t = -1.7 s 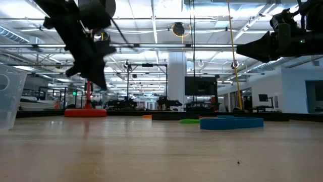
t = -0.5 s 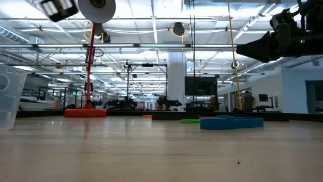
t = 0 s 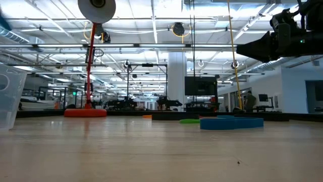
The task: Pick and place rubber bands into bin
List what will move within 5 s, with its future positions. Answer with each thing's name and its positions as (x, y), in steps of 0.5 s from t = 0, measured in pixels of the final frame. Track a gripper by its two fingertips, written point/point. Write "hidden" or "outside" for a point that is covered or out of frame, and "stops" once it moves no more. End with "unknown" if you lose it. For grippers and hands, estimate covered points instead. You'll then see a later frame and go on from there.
robot's left gripper: outside outside outside outside outside (57, 11)/outside (88, 29)/(89, 21) (116, 18)/(114, 9) (123, 39)/(121, 31) (123, 43)/(121, 35) (125, 42)/(125, 34)

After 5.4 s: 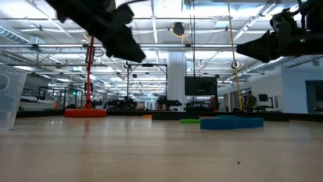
large black rubber band: (175, 117) (175, 117) (175, 117) (175, 117) (174, 116) (173, 115) (172, 109) hidden (28, 23) (8, 53) (6, 58)
robot's left gripper: (142, 60)/(145, 56) (160, 86)/(167, 84) (152, 105)/(160, 105) (152, 108)/(160, 107) (149, 117)/(157, 118) (154, 117)/(155, 117) (159, 71)/(159, 71) outside outside outside outside

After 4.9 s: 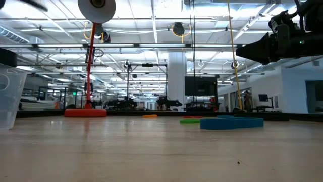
robot's left gripper: outside outside outside outside outside outside (54, 24)/(49, 13) (77, 32)/(76, 26) (82, 36)/(83, 31) stops
robot's right gripper: (237, 54)/(237, 56) (237, 54)/(237, 55) (237, 54)/(237, 55) (237, 54)/(237, 55) (237, 52)/(236, 54) (236, 44)/(236, 47) (236, 38)/(235, 42) (231, 52)/(228, 54) (246, 88)/(241, 89) (246, 112)/(241, 110) (247, 119)/(245, 118)

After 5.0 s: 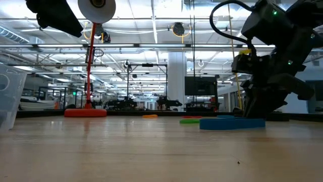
large blue rubber band: (233, 124) (217, 93) (201, 61) (185, 30) (184, 30) (171, 40) (166, 44) (172, 41) (181, 37) (177, 44) (179, 56)
robot's left gripper: (82, 36)/(83, 31) (82, 36)/(83, 31) (94, 17)/(95, 8) outside (166, 29)/(167, 18) (172, 18)/(171, 6) (172, 17)/(170, 5) (169, 18)/(169, 14) (169, 18)/(169, 17) (168, 20)/(168, 19) (163, 25)/(163, 25)
robot's right gripper: (247, 119)/(245, 118) (233, 108)/(233, 108) (194, 30)/(194, 30) (175, 5)/(175, 5) (170, 2)/(170, 2) (168, 11)/(168, 11) (168, 11)/(168, 11) (168, 11)/(168, 11) (168, 11)/(168, 11) (170, 14)/(168, 15) (179, 37)/(175, 38)

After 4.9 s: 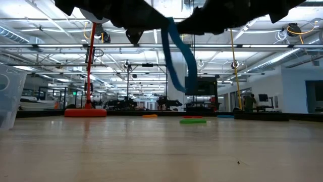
large blue rubber band: (179, 56) hidden hidden (5, 27) hidden hidden hidden hidden hidden hidden hidden
robot's left gripper: (167, 22)/(167, 22) outside outside outside outside outside outside outside outside (44, 39)/(39, 23) (105, 26)/(105, 20)
robot's right gripper: (175, 28)/(172, 29) (192, 60)/(185, 58) (188, 63)/(183, 62) (182, 67)/(180, 66) (181, 67)/(180, 67) (181, 67)/(180, 67) (181, 68)/(181, 67) (181, 68)/(181, 67) (181, 68)/(180, 67) (181, 68)/(181, 68) (184, 72)/(184, 72)

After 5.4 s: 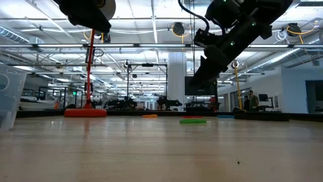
green rubber band: (193, 121) (193, 121) (193, 121) (193, 122) (194, 122) (190, 92) (184, 64) (179, 51) (178, 48) (180, 47) (181, 47)
robot's left gripper: (110, 32)/(111, 27) (110, 34)/(112, 30) (110, 34)/(112, 30) (110, 34)/(112, 30) (110, 34)/(112, 30) (111, 33)/(113, 28) (124, 15)/(126, 4) (153, 34)/(157, 20) (168, 48)/(173, 36) (171, 41)/(173, 32) (173, 35)/(174, 34)
robot's right gripper: (191, 84)/(193, 83) (200, 96)/(201, 96) (202, 109)/(203, 108) (202, 124)/(203, 123) (201, 123)/(201, 123) (188, 96)/(188, 96) (181, 52)/(181, 52) (178, 41)/(178, 41) stops

